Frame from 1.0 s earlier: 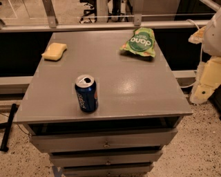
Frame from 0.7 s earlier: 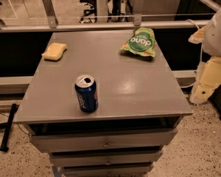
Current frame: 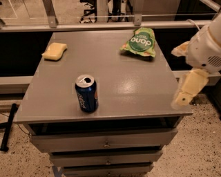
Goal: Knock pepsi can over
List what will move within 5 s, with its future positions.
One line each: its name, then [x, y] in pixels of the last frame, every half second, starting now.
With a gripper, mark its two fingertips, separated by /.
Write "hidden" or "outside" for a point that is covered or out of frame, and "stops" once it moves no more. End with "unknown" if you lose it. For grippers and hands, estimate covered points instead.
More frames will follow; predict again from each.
blue pepsi can: [87, 94] [87, 94] [87, 94] [87, 94] [87, 94] [87, 94] [87, 94] [87, 91] [96, 85] [119, 71] [139, 59]
robot gripper with yellow fingers: [175, 107]/[172, 53] [151, 112]/[149, 66] [128, 117]/[126, 74] [111, 119]/[108, 75] [100, 120]/[98, 74] [93, 120]/[91, 74] [80, 114]/[81, 77] [78, 105]/[81, 80] [88, 96]/[92, 75] [111, 83]/[114, 62] [131, 73]/[133, 53]

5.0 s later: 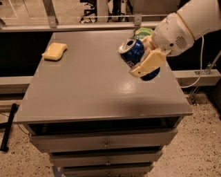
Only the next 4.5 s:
blue pepsi can: [139, 59] [148, 68] [153, 76] [156, 81] [156, 85] [151, 90] [146, 94] stops
robot gripper with yellow fingers: [131, 73]/[133, 53] [143, 82]/[142, 61] [150, 89]/[149, 68] [153, 94]/[152, 73] [152, 99]/[151, 78] [150, 105]/[148, 77] [148, 112]/[146, 76] [151, 109]/[153, 64] [157, 104]/[161, 57] [167, 104]/[167, 54]

